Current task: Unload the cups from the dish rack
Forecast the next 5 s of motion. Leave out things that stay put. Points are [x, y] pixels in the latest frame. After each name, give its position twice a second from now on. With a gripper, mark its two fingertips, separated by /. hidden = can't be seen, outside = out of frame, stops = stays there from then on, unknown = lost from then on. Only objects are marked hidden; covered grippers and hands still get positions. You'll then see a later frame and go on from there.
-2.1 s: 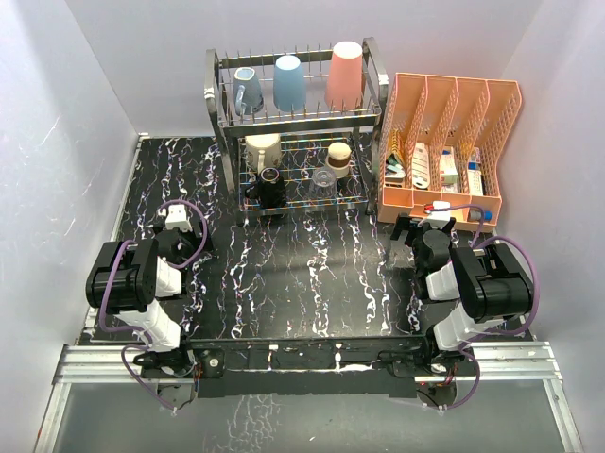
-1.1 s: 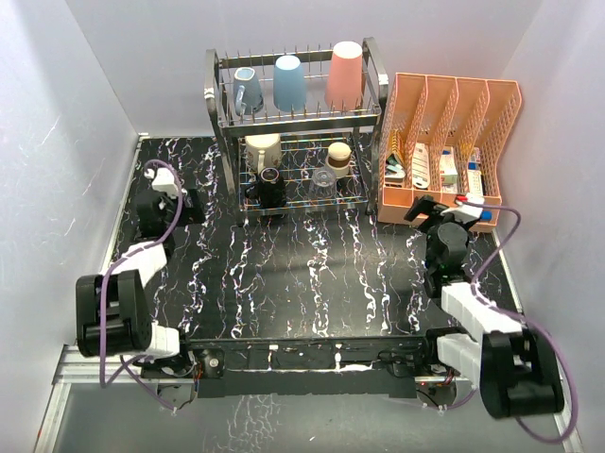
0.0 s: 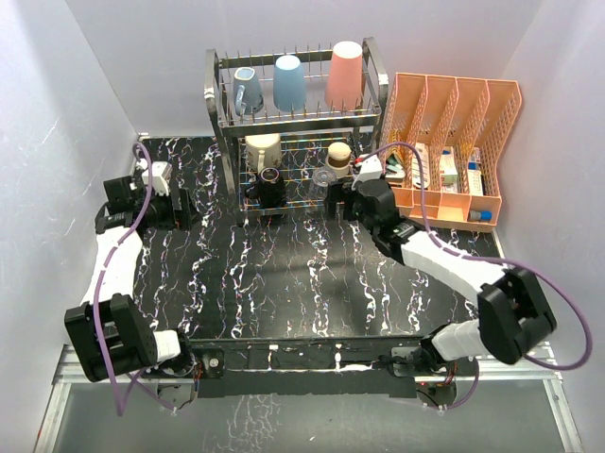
clear glass tumbler: [322, 186] [322, 186] hidden hidden [326, 190] [306, 215] [278, 238] [254, 251] [243, 246] [187, 220] [181, 202]
robot's left gripper: [176, 215]/[203, 217] [185, 215]/[208, 221] [188, 215]/[210, 221] [192, 215]/[212, 222] [203, 215]/[221, 229] [219, 221]/[233, 246] [233, 220]/[243, 253] [242, 231]/[246, 250] [238, 237]/[239, 238] [175, 219]/[176, 220] [172, 202]/[172, 202]
robot's right gripper: [326, 199]/[357, 194] [310, 184]/[339, 178] [307, 184]/[333, 177] [311, 183]/[332, 176] [317, 180]/[340, 175] [298, 210]/[318, 213] [272, 223]/[281, 236] [249, 236]/[254, 253] [254, 230]/[262, 253] [291, 205]/[316, 217] [286, 201]/[317, 202]

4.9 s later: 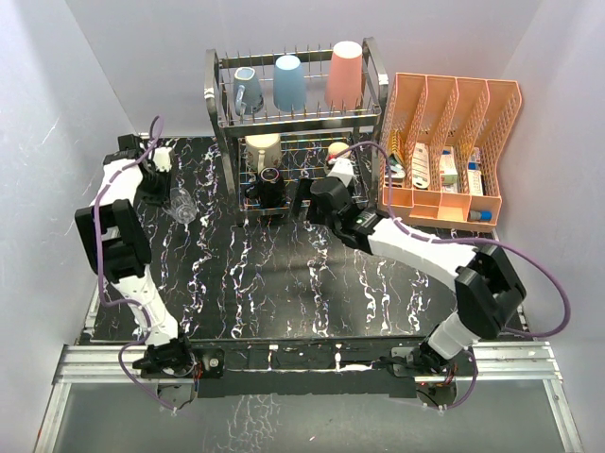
clear glass tumbler: [180, 205] [184, 195] stops
black mug with cream interior: [269, 188] [269, 188] [270, 183] [281, 170] [285, 166] [285, 165] [285, 165] [285, 165] [286, 165] [288, 167] [292, 175]
robot's left gripper: [171, 207]/[172, 207] [175, 192]/[176, 192] [164, 193]/[186, 194] [159, 176]/[186, 178] [165, 187]/[191, 189] [168, 192]/[194, 194] [170, 194]/[195, 197] [170, 194]/[195, 197] [174, 195]/[199, 198] [189, 207]/[209, 211] [199, 213]/[215, 221]
robot's right gripper: [292, 204]/[323, 208] [271, 199]/[301, 193] [267, 195]/[294, 185] [300, 186]/[328, 178] [271, 188]/[301, 190] [267, 176]/[292, 184] [285, 185]/[305, 191] [284, 187]/[309, 188] [283, 173]/[303, 171] [289, 180]/[293, 179] [296, 192]/[300, 191]

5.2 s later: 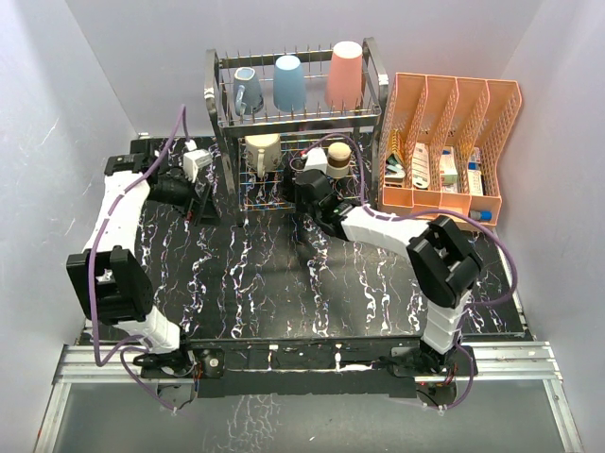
black mug with cream interior: [295, 179] [292, 189] [277, 203] [248, 227] [237, 236] [231, 245] [199, 243] [171, 233] [159, 210] stops
robot's left gripper: [210, 214]/[224, 225] [225, 215]/[236, 237] [232, 209]/[241, 242] [231, 218]/[239, 247] [227, 231]/[229, 237] [224, 238]/[224, 238] [186, 235]/[186, 235] [160, 221]/[160, 221] [148, 201]/[148, 201] [130, 200]/[141, 200] [125, 193]/[148, 195]
robot's right gripper: [298, 194]/[302, 193] [294, 199]/[298, 199] [284, 218]/[286, 220] [254, 239]/[255, 242] [241, 248]/[241, 252] [241, 237]/[244, 255] [279, 208]/[287, 226] [289, 216]/[306, 229] [294, 203]/[317, 210] [272, 189]/[296, 192] [250, 163]/[274, 164]

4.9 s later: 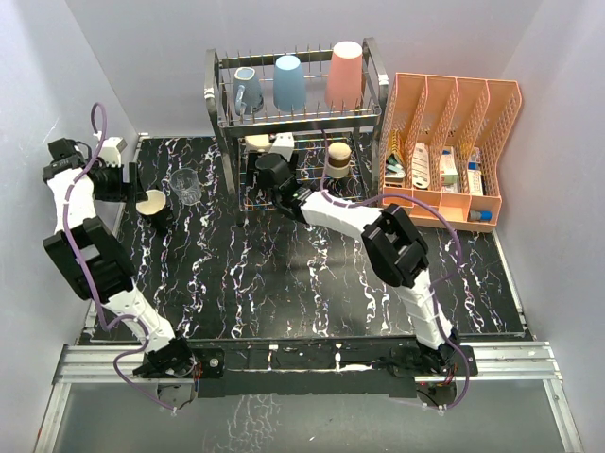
cream patterned mug with green interior: [263, 153] [263, 153] [265, 151] [281, 157] [297, 175] [295, 180] [289, 201] [297, 249] [278, 248] [251, 223] [239, 226]
robot's left gripper: [126, 196]/[147, 197] [129, 193]/[151, 197] [135, 189]/[158, 194] [136, 184]/[160, 190] [178, 194]/[197, 213] [210, 206]/[221, 235] [228, 204]/[238, 236] [239, 217]/[247, 250] [235, 233]/[248, 265] [230, 229]/[248, 259] [221, 213]/[241, 235]
robot's right gripper: [252, 168]/[277, 169] [255, 163]/[275, 163] [268, 162]/[272, 162] [285, 176]/[289, 175] [301, 186]/[305, 186] [300, 189]/[304, 190] [296, 209]/[299, 211] [280, 233]/[282, 236] [261, 228]/[262, 231] [236, 195]/[236, 199] [223, 207]/[224, 210]

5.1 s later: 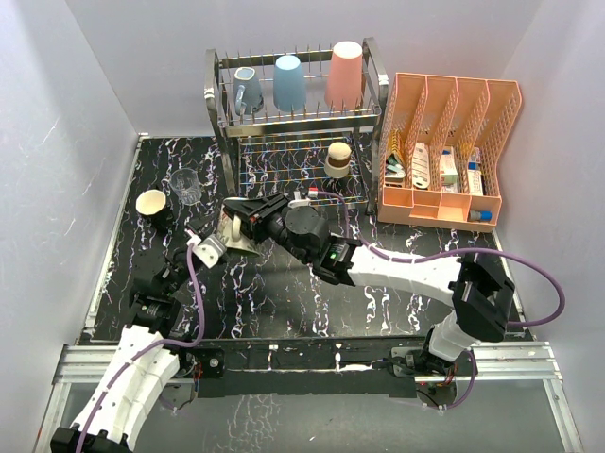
cream patterned mug with green interior: [237, 228] [230, 235] [233, 249] [217, 258] [207, 241] [208, 226] [207, 221] stops
robot's left gripper: [223, 214]/[238, 231] [223, 217]/[225, 219] [226, 230]/[227, 232] [206, 248]/[207, 249] [196, 232]/[198, 233] [197, 215]/[199, 216] [182, 189]/[198, 196] [186, 183]/[209, 196] [210, 210]/[224, 232] [216, 220]/[226, 244] [215, 221]/[225, 247]
robot's right gripper: [225, 203]/[225, 207] [232, 203]/[231, 214] [276, 209]/[279, 232] [323, 198]/[333, 219] [333, 201]/[346, 221] [335, 185]/[352, 202] [330, 168]/[356, 182] [324, 169]/[354, 178] [327, 161]/[356, 169] [328, 154]/[357, 160] [330, 148]/[356, 154]

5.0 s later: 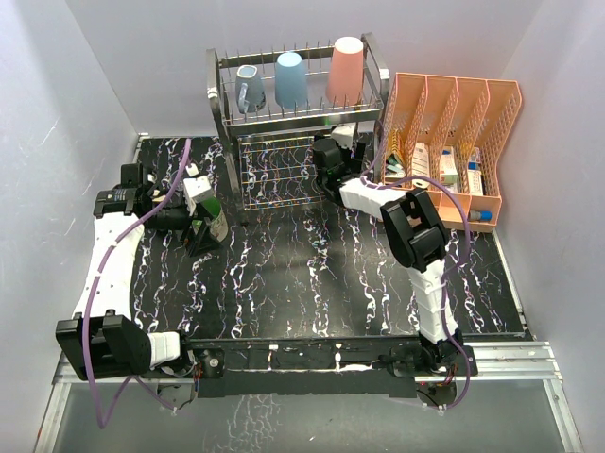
small cream cup with brown band: hidden hidden hidden hidden [308, 199] [276, 227] [257, 238] [257, 242] [258, 246] [263, 250] [268, 247]
robot's left gripper: [215, 221]/[225, 247] [215, 218]/[225, 244] [214, 214]/[226, 240] [215, 216]/[228, 243] [224, 216]/[234, 248] [242, 221]/[248, 254] [248, 221]/[252, 243] [250, 230]/[250, 231] [251, 234]/[251, 235] [254, 245]/[254, 245] [257, 219]/[261, 235]
robot's right gripper: [329, 149]/[356, 154] [335, 149]/[353, 151] [327, 157]/[347, 158] [320, 171]/[342, 170] [299, 196]/[322, 197] [273, 219]/[290, 227] [255, 227]/[262, 243] [255, 230]/[258, 249] [296, 240]/[302, 266] [342, 229]/[352, 253] [345, 192]/[371, 210]

